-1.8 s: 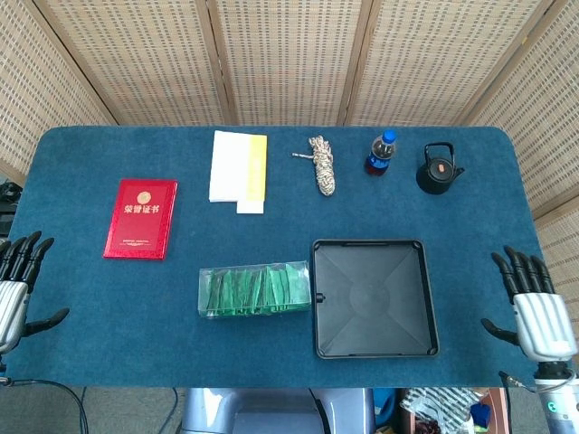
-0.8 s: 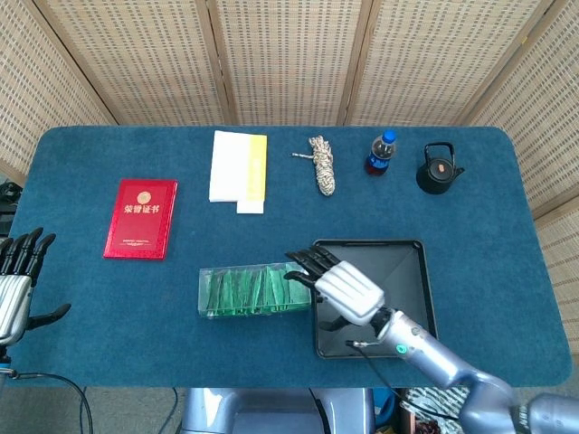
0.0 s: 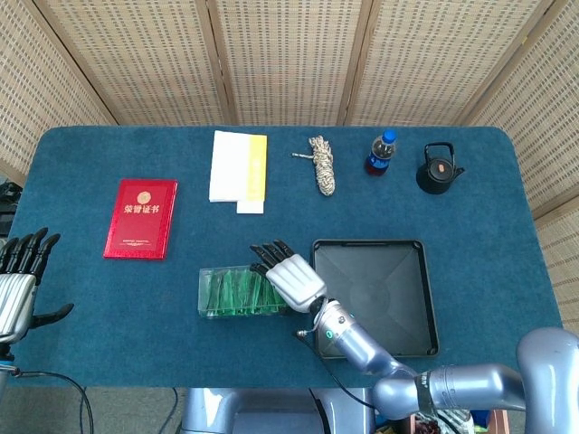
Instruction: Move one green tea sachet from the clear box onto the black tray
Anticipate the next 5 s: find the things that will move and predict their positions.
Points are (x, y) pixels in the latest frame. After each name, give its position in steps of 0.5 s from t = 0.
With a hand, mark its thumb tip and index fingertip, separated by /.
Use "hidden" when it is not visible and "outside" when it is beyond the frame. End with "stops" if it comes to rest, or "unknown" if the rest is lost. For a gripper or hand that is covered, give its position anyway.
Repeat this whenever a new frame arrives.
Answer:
clear plastic box with hinged lid: (254, 289) (253, 289) (252, 288) (251, 286) (251, 281) (250, 278) (250, 274) stops
right robot hand: (270, 289)/(251, 267) (268, 292)/(252, 269) (270, 287)/(253, 262) (270, 266)/(257, 244) (270, 250)/(258, 228) (266, 244)/(258, 227) (265, 240)/(250, 216) (271, 249)/(245, 215) (269, 278)/(258, 263) (272, 288)/(264, 278) (270, 286)/(263, 276)

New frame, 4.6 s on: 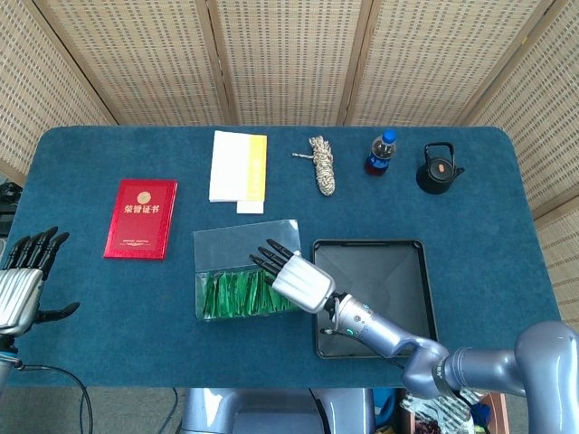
green tea sachet: (289, 288) (289, 288) (289, 288) (289, 288) (289, 288) (289, 288) (289, 288) (286, 288) (289, 283) (315, 272) (339, 277)
right robot hand: (273, 288)/(265, 278) (270, 286)/(262, 275) (272, 286)/(264, 275) (273, 286)/(266, 275) (273, 286)/(267, 275) (272, 286)/(267, 276) (273, 285)/(268, 276) (273, 283)/(269, 276) (281, 280)/(276, 274) (318, 268)/(311, 261) (349, 270)/(342, 263)

